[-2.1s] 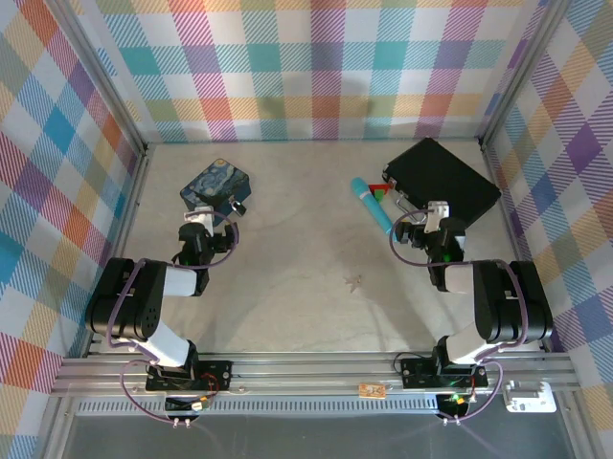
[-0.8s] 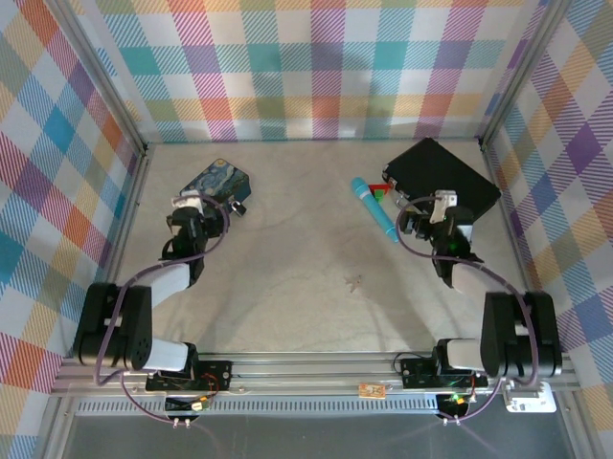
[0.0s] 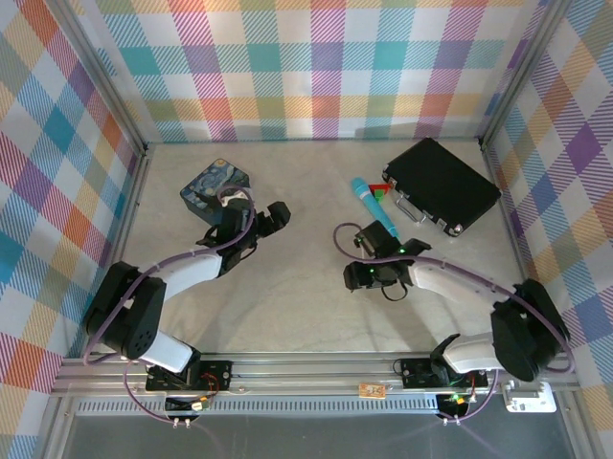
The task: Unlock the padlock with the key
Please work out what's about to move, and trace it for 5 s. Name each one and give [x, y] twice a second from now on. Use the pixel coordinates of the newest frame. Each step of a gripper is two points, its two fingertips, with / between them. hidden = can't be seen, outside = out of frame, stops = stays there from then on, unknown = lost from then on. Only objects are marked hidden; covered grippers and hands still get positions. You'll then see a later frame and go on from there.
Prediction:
small silver keys on a ring: [353, 283] hidden [354, 285] [353, 284] [350, 271] [350, 262] [351, 266] [351, 269] [355, 270] hidden hidden
robot's left gripper: [258, 221]/[283, 208] [257, 215]/[281, 201] [259, 208]/[282, 195] [260, 209]/[283, 195] [273, 217]/[292, 205] [295, 224]/[310, 212] [290, 220]/[308, 207] [286, 218]/[306, 204] [278, 215]/[299, 201] [275, 215]/[296, 202] [290, 207]/[307, 197]
robot's right gripper: [351, 280]/[369, 278] [347, 280]/[362, 275] [353, 281]/[358, 279] [356, 279]/[356, 279] [349, 259]/[349, 259] [350, 245]/[350, 245] [356, 260]/[367, 262] [348, 266]/[363, 266] [351, 268]/[360, 268] [358, 267]/[359, 267] [342, 236]/[343, 236]

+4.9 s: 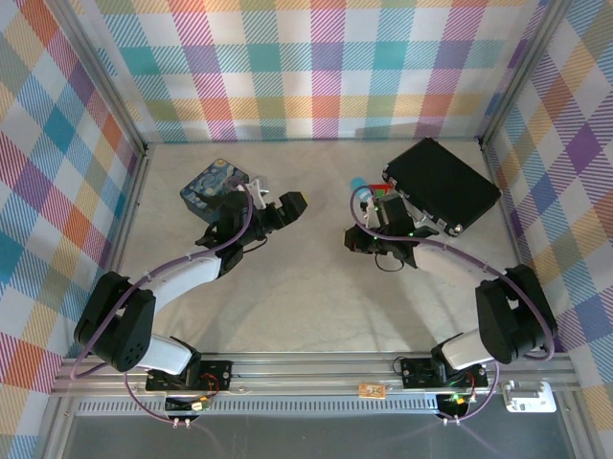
small silver keys on a ring: hidden hidden hidden [350, 196] [348, 190] [347, 185] [344, 186] [335, 190] [331, 197] [332, 224] [333, 238]
robot's left gripper: [287, 208]/[305, 198] [312, 197]/[318, 194] [321, 204]/[325, 201] [337, 210]/[340, 204] [340, 201]/[342, 195] [343, 201]/[344, 195] [344, 199]/[344, 199] [328, 194]/[328, 193] [329, 201]/[330, 201] [321, 225]/[321, 225] [325, 238]/[325, 238]
robot's right gripper: [345, 241]/[346, 241] [338, 230]/[338, 230] [347, 210]/[347, 210] [352, 189]/[353, 189] [348, 186]/[349, 187] [346, 185]/[346, 186] [346, 185]/[347, 186] [355, 187]/[368, 197] [361, 210]/[374, 213] [351, 216]/[356, 216] [332, 223]/[334, 223]

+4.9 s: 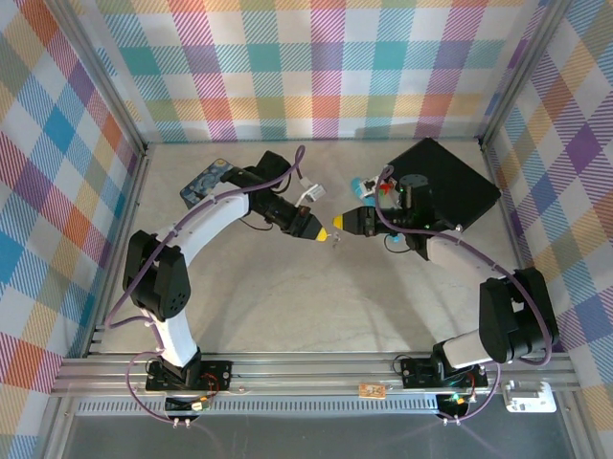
small silver keys on a ring: [333, 238] [333, 239] [333, 240] [333, 241] [333, 241] [343, 237] [349, 236] [350, 238] [350, 241] [349, 247] [344, 245]
blue Starry Night tin box: [216, 192] [216, 192] [216, 192] [216, 192] [216, 192] [216, 192] [223, 194] [242, 197] [261, 200] stops
small dark metal padlock: hidden hidden hidden hidden hidden hidden [243, 209] [258, 216] [273, 223] stops
robot's left gripper: [324, 238]/[325, 238] [324, 239]/[324, 239] [324, 239]/[324, 239] [324, 238]/[324, 238] [316, 232]/[323, 234] [242, 177]/[269, 167] [184, 166]/[213, 154] [206, 172]/[232, 163] [254, 173]/[278, 168] [231, 168]/[258, 160] [255, 235]/[280, 229]
robot's right gripper: [334, 222]/[337, 221] [332, 231]/[334, 231] [333, 235]/[335, 235] [333, 236]/[335, 236] [334, 237]/[334, 237] [344, 239]/[344, 239] [351, 240]/[351, 240] [351, 237]/[351, 237] [355, 241]/[355, 241] [352, 248]/[352, 248] [345, 247]/[345, 247]

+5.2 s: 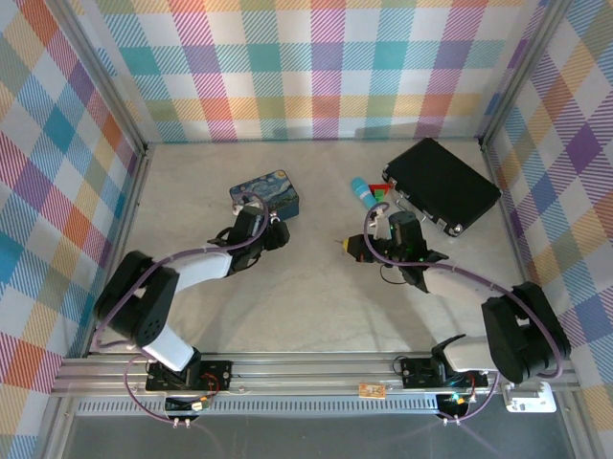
small silver keys on a ring: [342, 244] [345, 250] [345, 250] [345, 250] [344, 249] [342, 248] [333, 246] [324, 243] [315, 236] [309, 227] [309, 228]
blue Starry Night tin box: [264, 201] [264, 201] [265, 197] [264, 195] [262, 194] [261, 193] [269, 191] [277, 189] [282, 187] stops
small dark metal padlock: [276, 225] hidden hidden hidden hidden hidden hidden hidden [295, 214] stops
robot's left gripper: [261, 236]/[283, 230] [268, 228]/[285, 224] [274, 222]/[283, 220] [275, 220]/[282, 217] [274, 221]/[281, 217] [277, 219]/[280, 218] [286, 222]/[289, 220] [298, 216]/[299, 214] stops
robot's right gripper: [345, 244]/[345, 244] [348, 247]/[348, 247] [347, 246]/[347, 246] [347, 246]/[347, 246] [347, 245]/[347, 245] [347, 245]/[347, 245] [350, 243]/[350, 243] [337, 245]/[337, 245] [319, 231]/[319, 231] [310, 227]/[311, 227] [312, 225]/[312, 225]

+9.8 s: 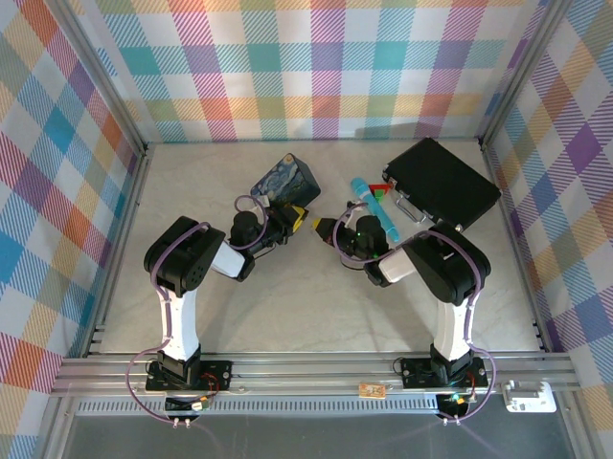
small silver keys on a ring: [312, 225] [311, 223] [310, 220] [308, 214] [307, 212] [306, 214] [308, 226] [308, 237] [308, 242] hidden hidden
blue Starry Night tin box: [285, 186] [286, 186] [289, 186] [285, 184] [285, 185] [286, 187] [286, 191] [288, 198] [292, 203] stops
small dark metal padlock: [300, 212] [301, 212] [303, 210] [299, 208] [295, 203] [295, 203] [297, 215] [297, 227] [297, 234] [297, 236] hidden
robot's left gripper: [303, 214]/[304, 212] [304, 215]/[305, 213] [307, 213]/[307, 211] [304, 210]/[304, 208] [301, 207]/[301, 206] [300, 202]/[300, 201] [302, 220]/[303, 219] [297, 233]/[299, 232] [291, 238]/[296, 235] [276, 241]/[289, 234] [243, 233]/[255, 222]
robot's right gripper: [314, 223]/[314, 223] [313, 220]/[313, 220] [313, 218]/[313, 218] [309, 214]/[309, 214] [306, 212]/[306, 212] [306, 206]/[306, 206] [314, 218]/[316, 227] [336, 231]/[349, 237] [331, 250]/[347, 249] [308, 247]/[324, 243] [291, 242]/[305, 235]

